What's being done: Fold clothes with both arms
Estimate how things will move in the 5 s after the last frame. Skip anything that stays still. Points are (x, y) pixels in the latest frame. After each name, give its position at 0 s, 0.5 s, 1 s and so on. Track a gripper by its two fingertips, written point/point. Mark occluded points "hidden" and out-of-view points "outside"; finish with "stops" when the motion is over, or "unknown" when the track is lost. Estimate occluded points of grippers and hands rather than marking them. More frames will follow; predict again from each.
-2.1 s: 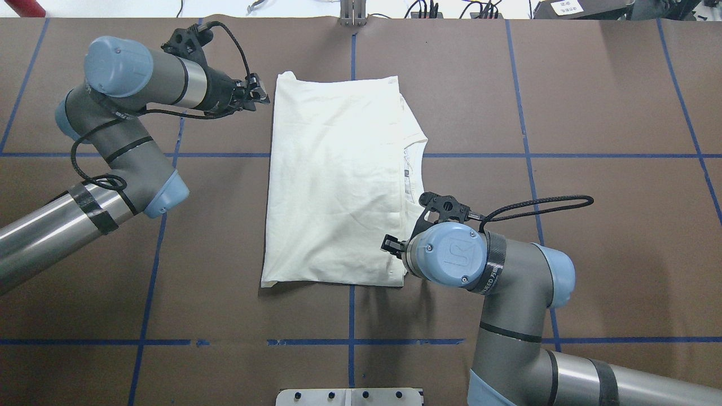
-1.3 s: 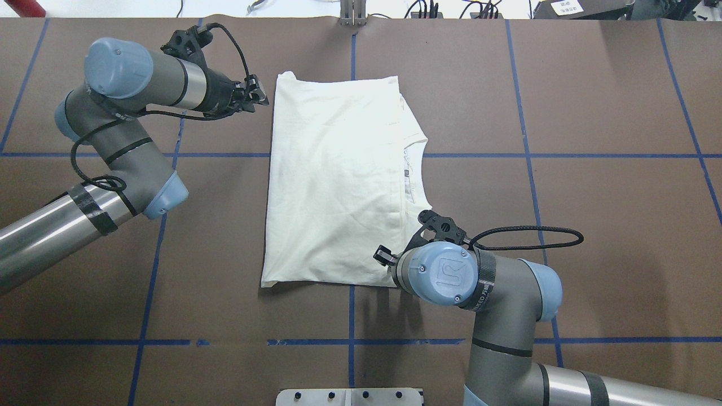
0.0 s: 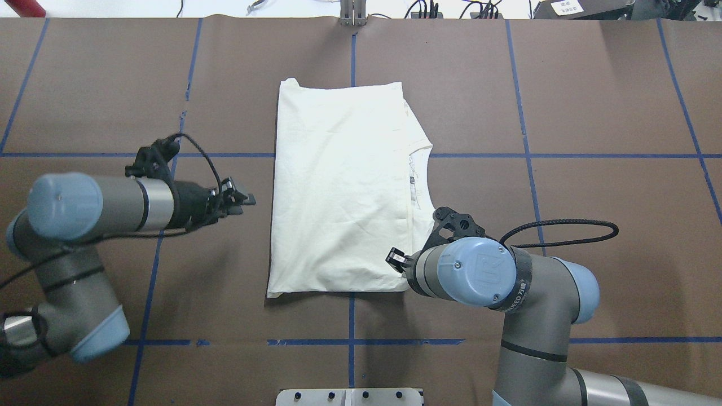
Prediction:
white T-shirt: (349, 189) (349, 189) (349, 189) (349, 189) (350, 191) (352, 197) (357, 217) (363, 231) (366, 210) (370, 198) (371, 194)
robot's left gripper: (244, 206)/(256, 198) (262, 279)/(275, 269) (271, 294)/(286, 283) (266, 297)/(283, 286) (276, 295)/(286, 289) (283, 289)/(284, 288) (263, 300)/(264, 299) (280, 293)/(281, 292) (301, 207)/(302, 206) (300, 151)/(301, 150) (306, 140)/(307, 139)
robot's right gripper: (406, 273)/(407, 273) (406, 273)/(407, 274) (405, 272)/(406, 273) (406, 272)/(407, 273) (410, 273)/(411, 274) (411, 274)/(412, 274) (423, 299)/(424, 300) (423, 302)/(424, 302) (432, 219)/(433, 220) (426, 165)/(427, 165) (427, 160)/(428, 160)

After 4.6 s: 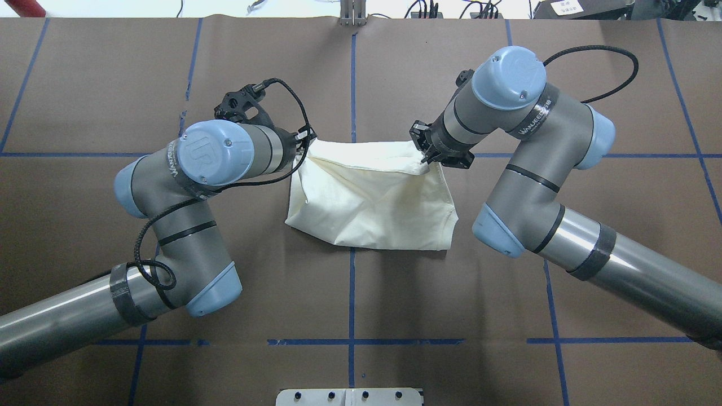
robot's left gripper: (301, 148)/(302, 148) (305, 132)/(307, 131) (284, 151)/(285, 151) (293, 172)/(294, 172) (305, 193)/(306, 193) (317, 227)/(317, 227) (313, 255)/(313, 255) (303, 250)/(303, 250) (329, 214)/(329, 214) (325, 233)/(325, 233) (303, 238)/(303, 238)
robot's right gripper: (425, 161)/(426, 161) (428, 160)/(429, 161) (428, 160)/(429, 161) (427, 159)/(428, 159) (427, 158)/(427, 159) (425, 158)/(426, 158) (424, 157)/(425, 158) (420, 149)/(424, 151) (407, 126)/(440, 146) (405, 129)/(441, 152) (405, 130)/(441, 152)

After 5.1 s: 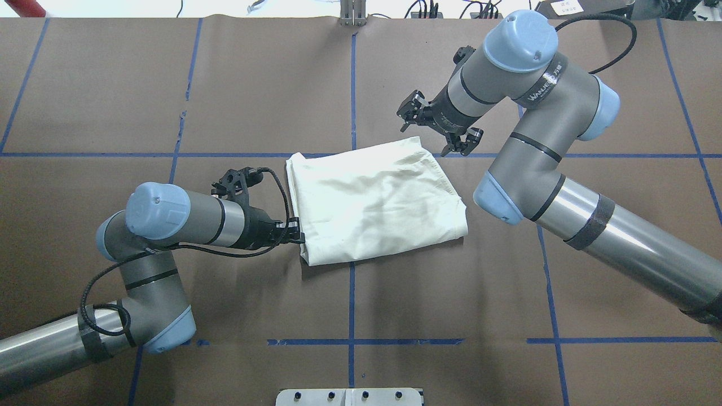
robot's left gripper: (300, 238)/(300, 238) (266, 218)/(266, 218) (134, 166)/(134, 166) outside outside outside outside outside outside stops
robot's right gripper: (405, 130)/(442, 153) (431, 129)/(468, 151) (559, 133)/(599, 143) (708, 123)/outside outside outside outside outside outside stops

